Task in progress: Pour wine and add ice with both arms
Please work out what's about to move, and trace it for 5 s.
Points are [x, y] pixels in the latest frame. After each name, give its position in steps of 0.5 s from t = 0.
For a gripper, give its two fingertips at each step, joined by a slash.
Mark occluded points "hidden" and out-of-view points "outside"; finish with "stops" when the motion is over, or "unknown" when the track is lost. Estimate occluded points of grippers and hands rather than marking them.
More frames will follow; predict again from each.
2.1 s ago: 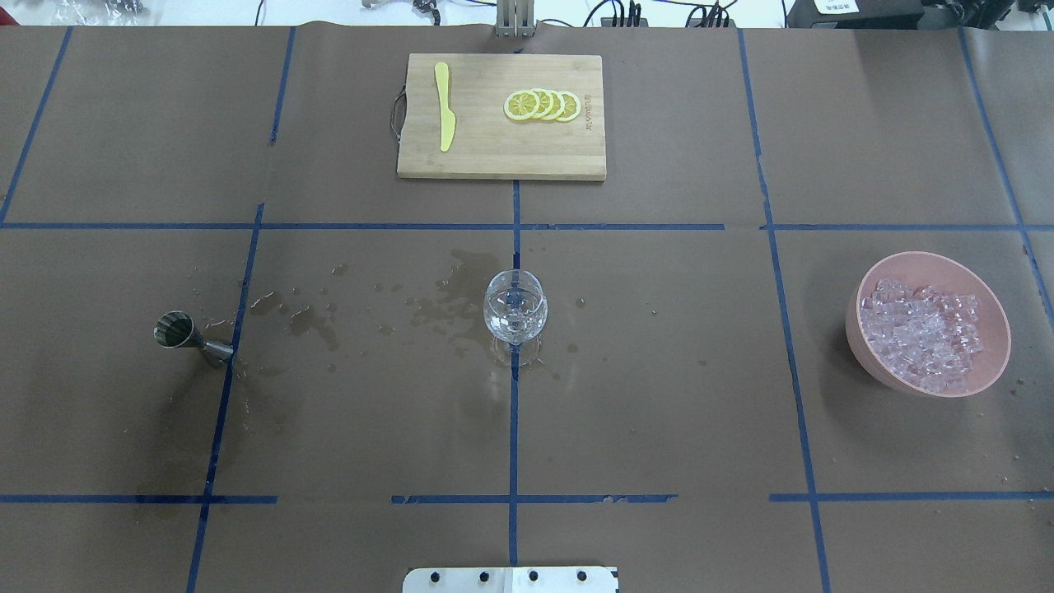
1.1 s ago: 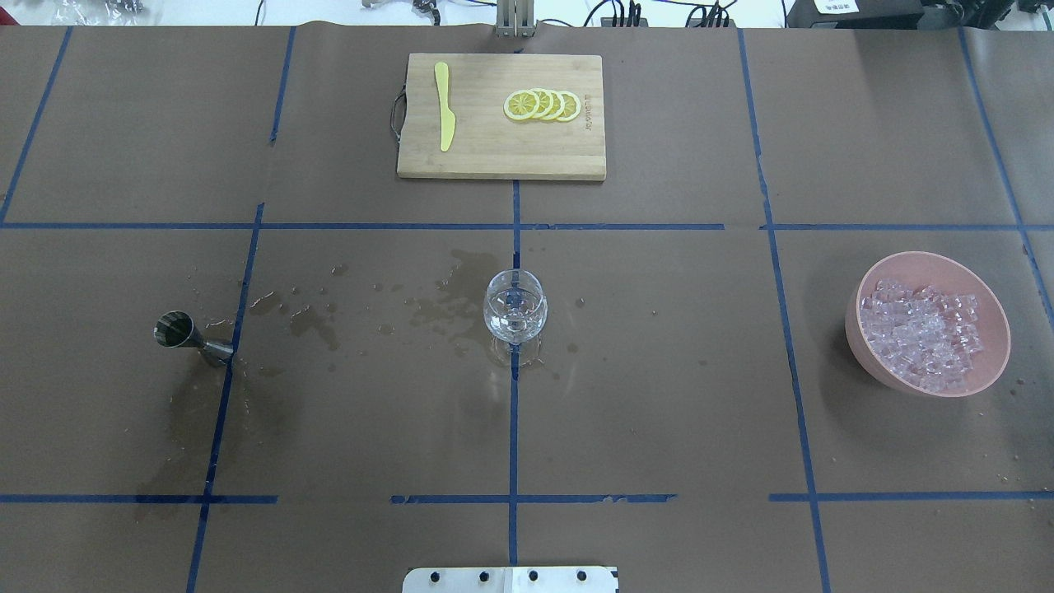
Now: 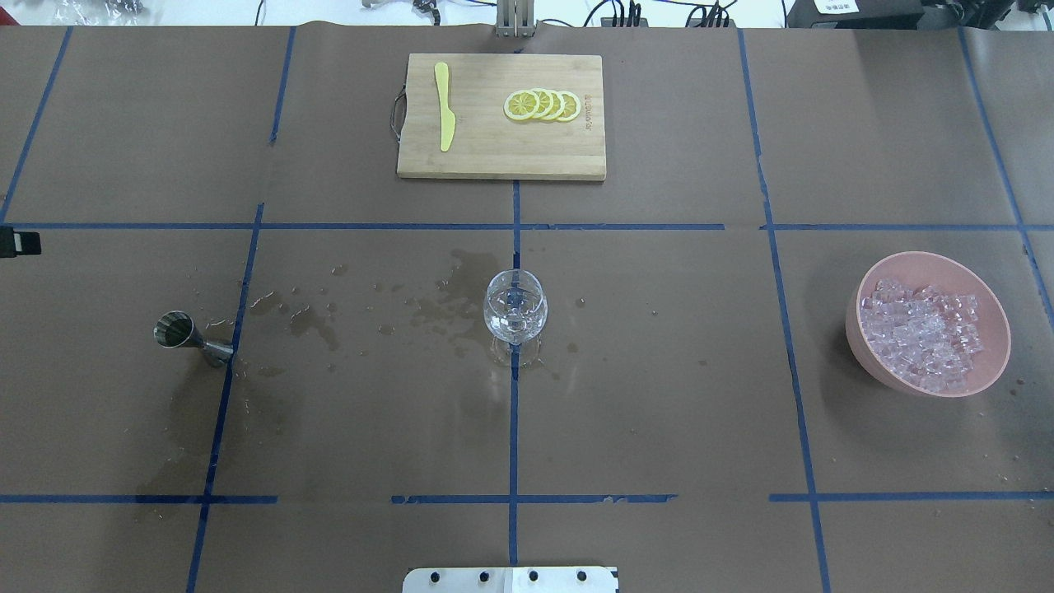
robot's left gripper: outside/[36, 243] [53, 320]/[126, 308] [91, 353]/[160, 338] [101, 376]/[172, 359] [108, 382]/[179, 368] [126, 377]/[196, 368] [159, 374]/[225, 369] [175, 369]/[238, 364] [165, 352]/[228, 346] [181, 342]/[239, 335] [179, 337]/[236, 330]
robot's right gripper: outside outside outside outside outside outside [1050, 187]/outside stops

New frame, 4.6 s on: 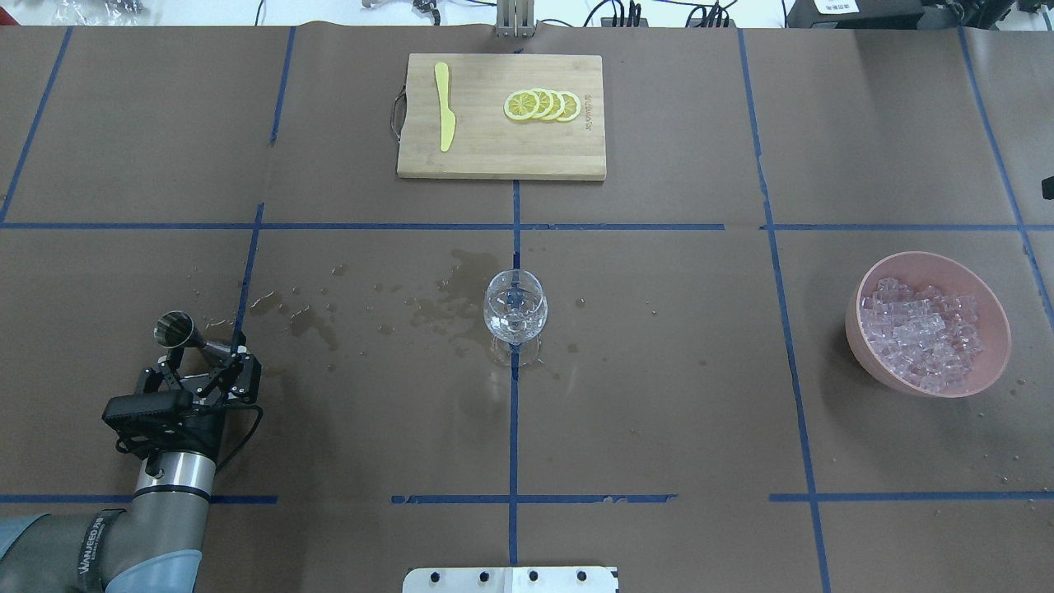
steel jigger: [193, 338] [194, 337] [195, 337] [196, 336] [193, 329] [183, 307] [180, 277] [181, 263] [207, 246] [232, 228] [260, 212]
robot's left gripper: [182, 341]/[239, 334] [179, 336]/[234, 329] [186, 332]/[228, 327] [198, 327]/[212, 325] [198, 318]/[213, 316] [189, 294]/[204, 292] [189, 265]/[205, 263] [191, 249]/[207, 248] [201, 225]/[218, 225] [229, 212]/[246, 212] [268, 202]/[286, 203]
robot's right gripper: [1047, 192]/outside [1048, 192]/outside [1047, 193]/outside [1043, 194]/outside [1042, 195]/outside [1043, 194]/outside [1042, 196]/outside [1030, 201]/outside [1003, 214]/outside [968, 231]/[1037, 232] [955, 243]/[1023, 241]

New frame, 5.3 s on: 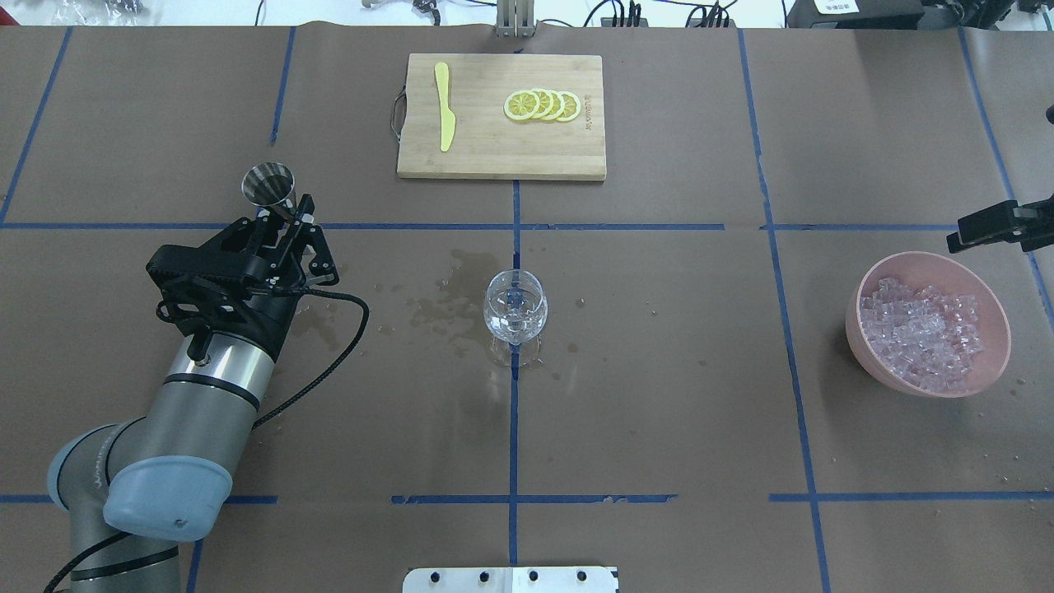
steel jigger: [282, 206] [317, 208] [374, 220] [418, 252] [442, 281] [449, 285] [456, 281] [458, 274] [457, 272] stops
robot's left gripper: [292, 197]/[310, 199] [326, 199]/[344, 202] [375, 212]/[393, 218] [415, 244]/[432, 252] [431, 268]/[447, 277] [441, 269]/[455, 279] [448, 267]/[461, 277] [448, 252]/[460, 263] [449, 250]/[459, 262] [447, 248]/[456, 260] [444, 242]/[451, 255]
robot's right gripper: [953, 245]/[1021, 243] [954, 251]/[1021, 248] [951, 259]/[1018, 256] [944, 262]/[1011, 261] stops

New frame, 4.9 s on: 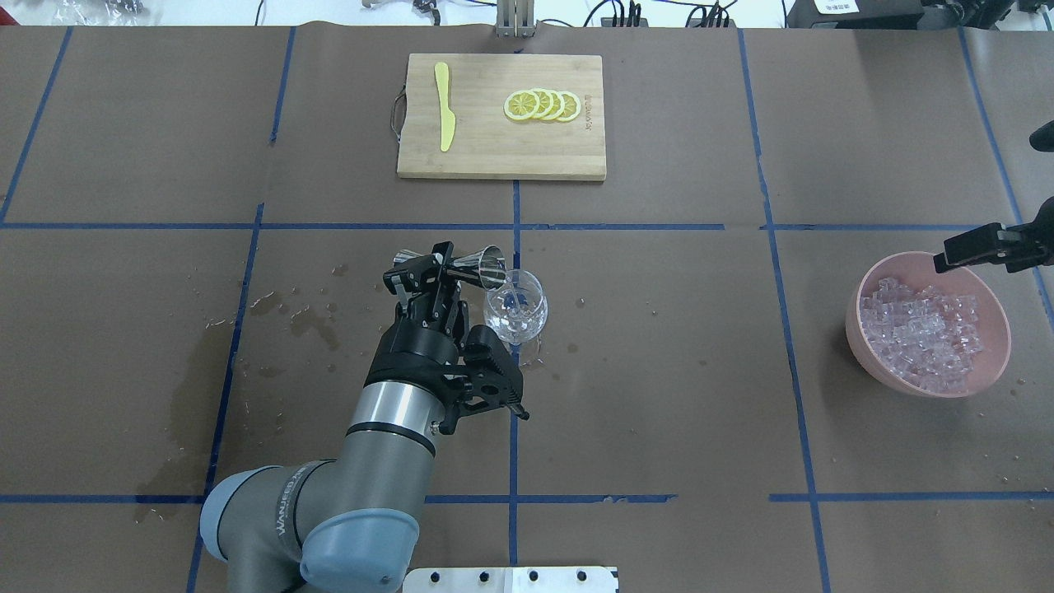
steel jigger: [451, 269] [448, 262] [445, 255] [443, 249] [440, 245] [441, 242] [434, 228] [422, 224] [385, 224] [325, 210] [269, 189]
robot's left gripper: [445, 244]/[452, 256] [445, 237]/[451, 249] [444, 230]/[448, 243] [441, 223]/[443, 235] [440, 220]/[440, 232] [439, 216]/[441, 228] [428, 199]/[436, 211] [415, 198]/[429, 209] [380, 203]/[398, 212] [327, 195]/[344, 201] [273, 181]/[290, 186]
robot's right gripper: [939, 265]/[1005, 264] [931, 266]/[997, 266] [929, 265]/[996, 265] [928, 263]/[994, 264] [923, 262]/[989, 264] [918, 259]/[985, 260] [921, 259]/[989, 259] [931, 276]/[1000, 274] [932, 282]/[1000, 279] [928, 285]/[996, 281] [923, 295]/[991, 290]

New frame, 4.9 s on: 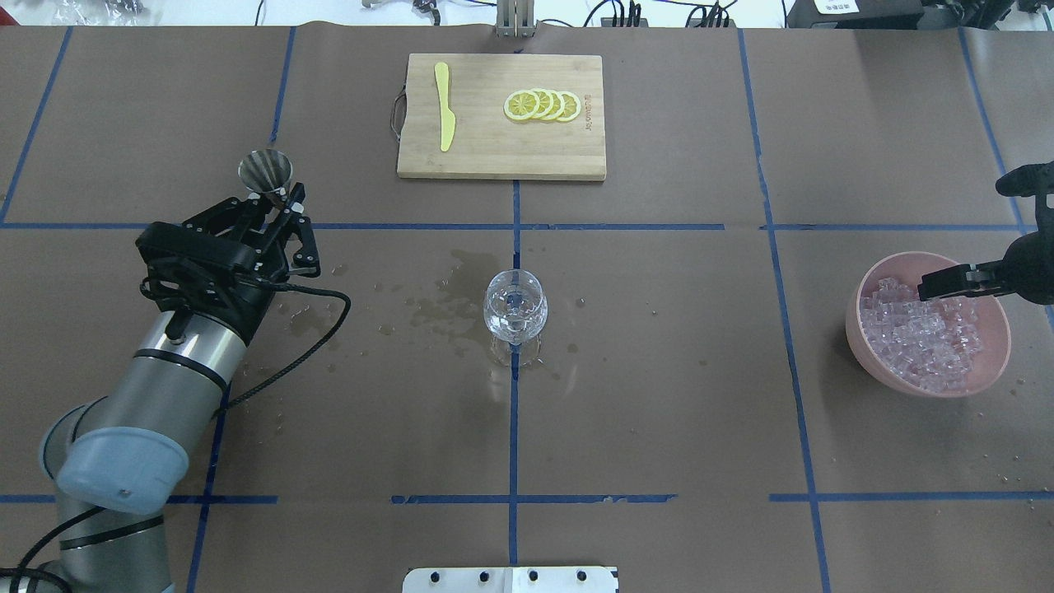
steel jigger: [278, 191] [239, 181] [232, 180] [199, 195] [175, 206] [171, 208] [171, 208] [171, 208] [173, 212] stops
robot's left gripper: [284, 183]/[301, 188] [247, 175]/[264, 180] [243, 177]/[260, 182] [209, 195]/[225, 200] [190, 202]/[207, 207] [188, 204]/[204, 209] stops
robot's right gripper: [924, 292]/[992, 288] [925, 304]/[992, 297] [919, 317]/[984, 310] [913, 325]/[977, 319] [905, 322]/[967, 316] [905, 325]/[961, 319] [903, 333]/[954, 328] [909, 336]/[952, 332] [919, 337]/[943, 335] stops

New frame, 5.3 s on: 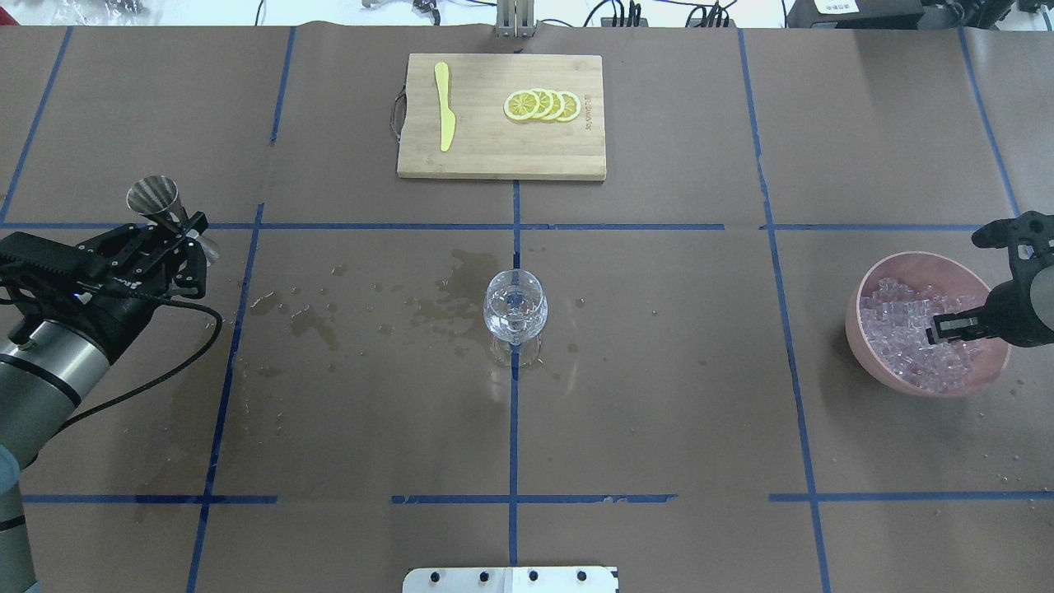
steel jigger: [173, 217] [171, 231] [171, 254] [170, 289] [169, 311] [172, 326] [180, 334] [185, 339] stops
clear ice cube: [935, 329] [948, 315] [954, 297] [961, 281] [961, 273] [959, 262] [953, 252] [948, 244] [946, 240] stops
robot's left gripper: [188, 213]/[204, 218] [185, 228]/[200, 231] [185, 252]/[199, 253] [182, 284]/[197, 285] [179, 306]/[193, 306] [183, 319]/[197, 320] [184, 323]/[202, 324] [181, 324]/[205, 325] [173, 326]/[216, 330] [168, 339]/[231, 347] [156, 350]/[218, 360]
robot's right gripper: [932, 336]/[945, 334] [943, 325]/[957, 323] [950, 306]/[964, 306] [957, 291]/[970, 291] [955, 285]/[969, 285] [952, 276]/[965, 276] [945, 265]/[958, 264] [938, 257]/[951, 257] [934, 254]/[948, 254] stops

